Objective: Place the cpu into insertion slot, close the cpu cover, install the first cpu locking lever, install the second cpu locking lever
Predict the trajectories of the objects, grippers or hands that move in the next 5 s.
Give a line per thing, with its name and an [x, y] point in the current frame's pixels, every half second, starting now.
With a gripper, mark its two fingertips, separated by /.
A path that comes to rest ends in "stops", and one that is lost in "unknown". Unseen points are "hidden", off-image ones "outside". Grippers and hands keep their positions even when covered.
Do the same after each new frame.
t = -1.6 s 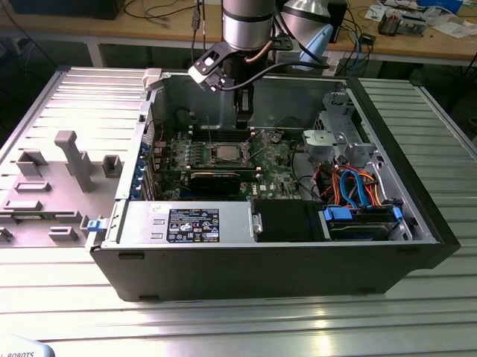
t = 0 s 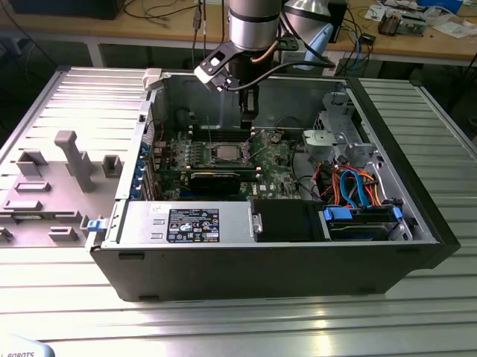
gripper: [243, 127]/[243, 127] [249, 127]/[249, 127] [250, 127]/[250, 127] [250, 127]/[250, 127] [251, 127]/[251, 127] [252, 127]/[252, 127] [255, 129]/[255, 129] [262, 131]/[262, 130] stops

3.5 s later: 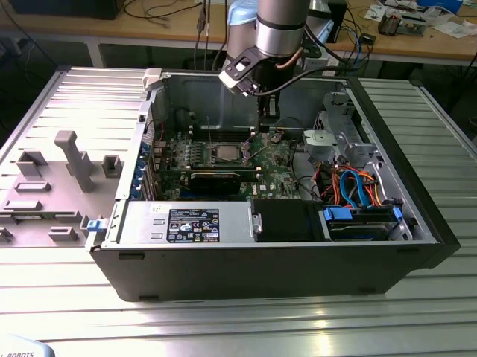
gripper: [262, 131]/[262, 130] [264, 131]/[264, 130] [266, 131]/[266, 130] [266, 131]/[266, 130] [266, 131]/[266, 130] [269, 132]/[269, 132] [277, 135]/[277, 134] [273, 139]/[273, 139] stops

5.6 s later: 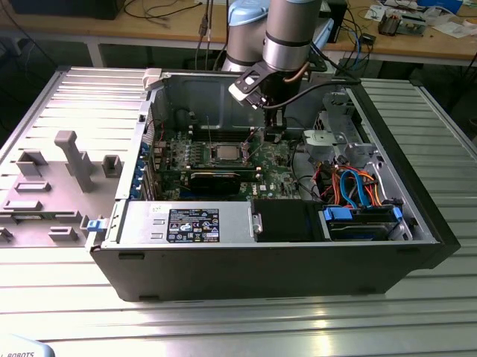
gripper: [269, 139]/[269, 139] [268, 139]/[268, 139] [268, 139]/[268, 139] [266, 139]/[266, 139] [266, 139]/[266, 139] [264, 139]/[264, 139] [260, 139]/[260, 139] stops

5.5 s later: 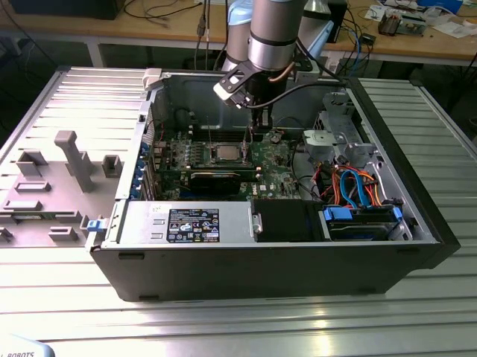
metal CPU socket cover: [247, 141] [247, 141] [247, 141] [246, 141] [246, 141] [242, 143] [234, 148] [228, 152] stops
gripper: [256, 139]/[256, 139] [256, 139]/[256, 139] [255, 139]/[255, 139] [254, 139]/[254, 139] [253, 139]/[253, 139] [253, 139]/[253, 139] [251, 139]/[251, 139] [250, 139]/[250, 139] [248, 139]/[248, 139] [240, 141]/[240, 141] [235, 141]/[235, 141]

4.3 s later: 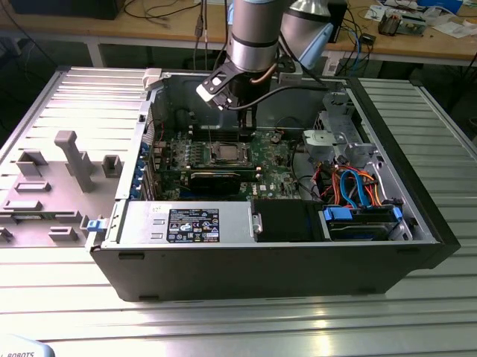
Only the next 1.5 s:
gripper: [245, 140]/[245, 140] [237, 141]/[237, 141] [233, 141]/[233, 141] [229, 141]/[229, 141]

